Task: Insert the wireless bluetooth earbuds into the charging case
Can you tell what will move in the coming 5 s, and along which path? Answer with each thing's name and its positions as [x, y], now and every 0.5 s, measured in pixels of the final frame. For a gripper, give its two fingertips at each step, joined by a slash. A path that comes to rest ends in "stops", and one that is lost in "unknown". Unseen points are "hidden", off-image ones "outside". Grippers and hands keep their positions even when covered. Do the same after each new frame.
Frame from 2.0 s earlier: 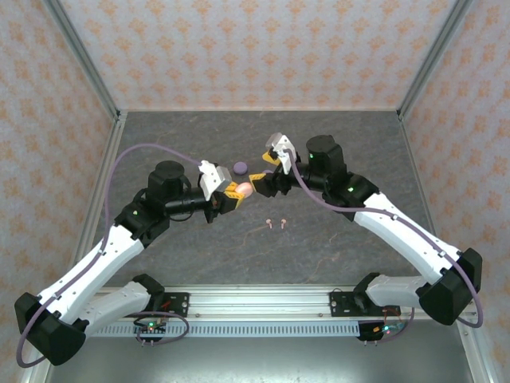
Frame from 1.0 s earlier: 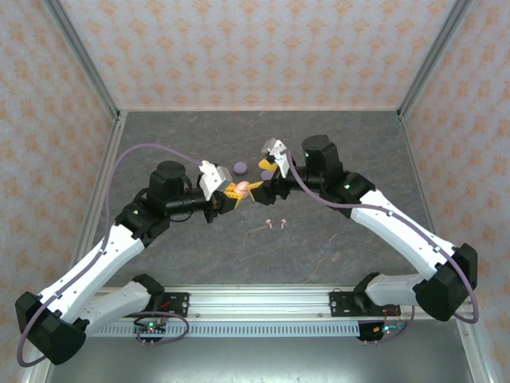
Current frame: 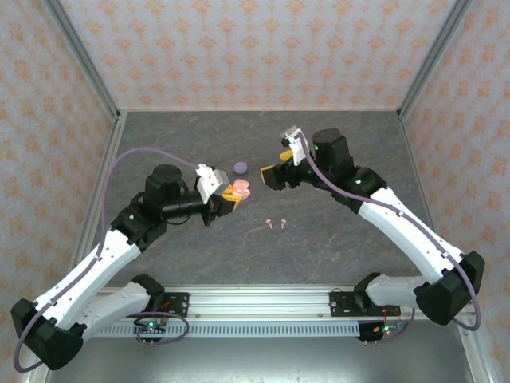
pink charging case: [240, 190] [236, 190] [236, 190] [236, 190] [235, 190] [235, 190] [237, 188] [245, 178] [252, 172] stops
robot's left gripper: [238, 193]/[240, 197] [234, 194]/[236, 198] [234, 194]/[236, 199] [234, 195]/[236, 200] [234, 195]/[235, 199] [233, 194]/[235, 198] [235, 193]/[237, 197] [243, 179]/[245, 183] [253, 174]/[255, 178] stops
robot's right gripper: [263, 171]/[281, 157] [274, 200]/[291, 199] [265, 218]/[280, 215] [263, 219]/[275, 217] [265, 222]/[274, 220] [266, 221]/[270, 220] [264, 188]/[268, 188] [255, 157]/[259, 156] [250, 155]/[254, 154] [251, 162]/[255, 161] [252, 163]/[255, 162]

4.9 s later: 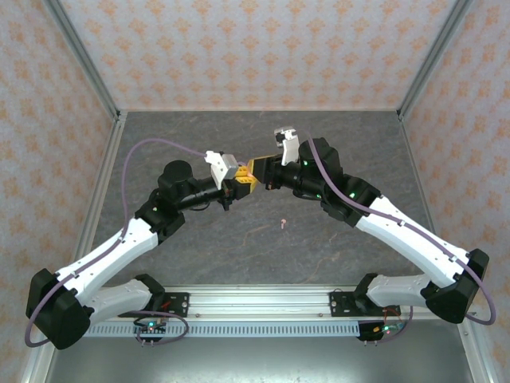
pink charging case: [252, 172] [252, 172] [253, 172] [253, 171] [253, 170] [249, 170] [241, 172] stops
pink earbud: hidden hidden hidden hidden hidden [248, 172] [239, 174] stops
robot's left gripper: [255, 174]/[257, 178] [254, 175]/[257, 179] [254, 175]/[257, 179] [254, 174]/[257, 178] [254, 174]/[257, 178] [249, 174]/[251, 178] [239, 177]/[242, 181] stops
robot's right gripper: [252, 163]/[255, 162] [252, 164]/[255, 163] [253, 165]/[257, 164] [253, 166]/[257, 164] [253, 163]/[264, 160] [285, 158]/[304, 158] [288, 199]/[304, 199] [281, 215]/[293, 215] [278, 219]/[287, 219] stops

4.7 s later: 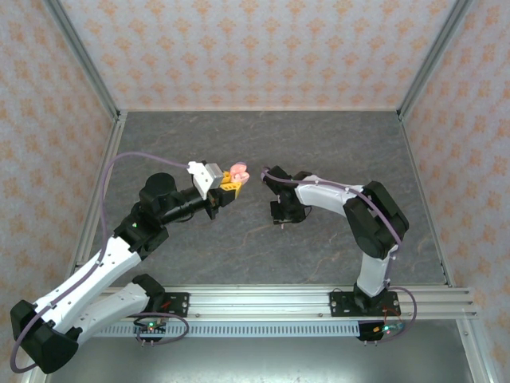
pink charging case: [239, 174] [239, 175] [242, 177] [249, 178] [256, 180] stops
pink earbud: [237, 176] [237, 177] [240, 179] [247, 179] [253, 180] [253, 180] [253, 180] [253, 180] [253, 180] stops
pink earbud: [283, 223] [282, 222] [278, 210] [272, 193] [265, 176] [261, 182] [260, 182] hidden hidden hidden [257, 180]
robot's left gripper: [238, 179]/[240, 183] [237, 179]/[240, 183] [241, 182]/[243, 186] [250, 181]/[252, 184] [255, 184]/[257, 187] [257, 185]/[259, 188] [257, 184]/[259, 188] stops
robot's right gripper: [280, 221]/[287, 221] [282, 221]/[286, 221] [278, 199]/[283, 199] [279, 179]/[285, 179] [270, 171]/[275, 170] [265, 171]/[270, 171] [263, 170]/[268, 169] [262, 172]/[266, 172] [260, 175]/[264, 174] [259, 175]/[266, 174] [261, 168]/[278, 166]

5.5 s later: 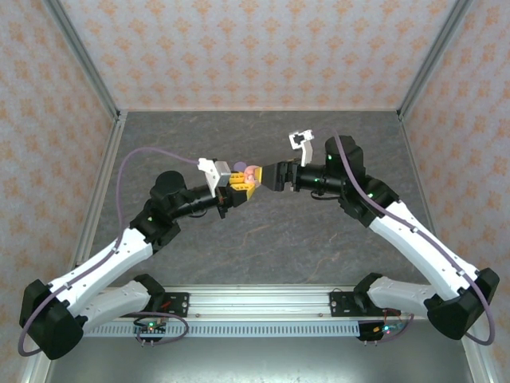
pink charging case: [252, 176] [251, 177] [251, 177] [252, 181] [252, 182] [258, 192] [263, 202] stops
robot's left gripper: [252, 180]/[254, 184] [253, 180]/[255, 184] [253, 180]/[255, 184] [254, 182]/[255, 186] [250, 183]/[253, 187] [256, 195]/[259, 197] [262, 205]/[265, 206] [260, 206]/[268, 208] [252, 185]/[267, 190] [185, 164]/[213, 167] [151, 173]/[183, 170]
robot's right gripper: [257, 172]/[271, 168] [249, 174]/[257, 171] [250, 174]/[257, 170] [256, 174]/[263, 168] [267, 170]/[278, 163] [281, 166]/[298, 161] [283, 166]/[302, 160] [283, 167]/[303, 162] [297, 168]/[325, 168] [345, 173]/[376, 181] [348, 184]/[376, 192]

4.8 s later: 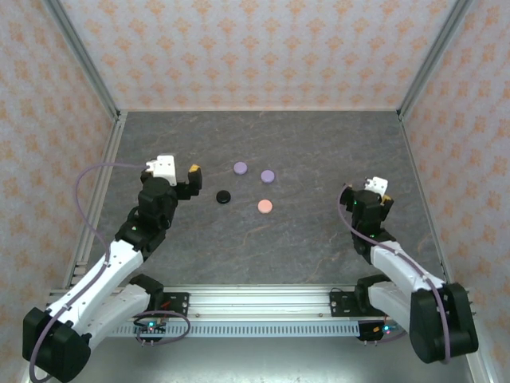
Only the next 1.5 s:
robot's left gripper: [160, 167]/[193, 166] [144, 179]/[176, 174] [148, 185]/[177, 182] [152, 175]/[179, 173]
robot's right gripper: [352, 186]/[381, 195] [346, 181]/[373, 187] [346, 172]/[372, 178] [345, 173]/[371, 179]

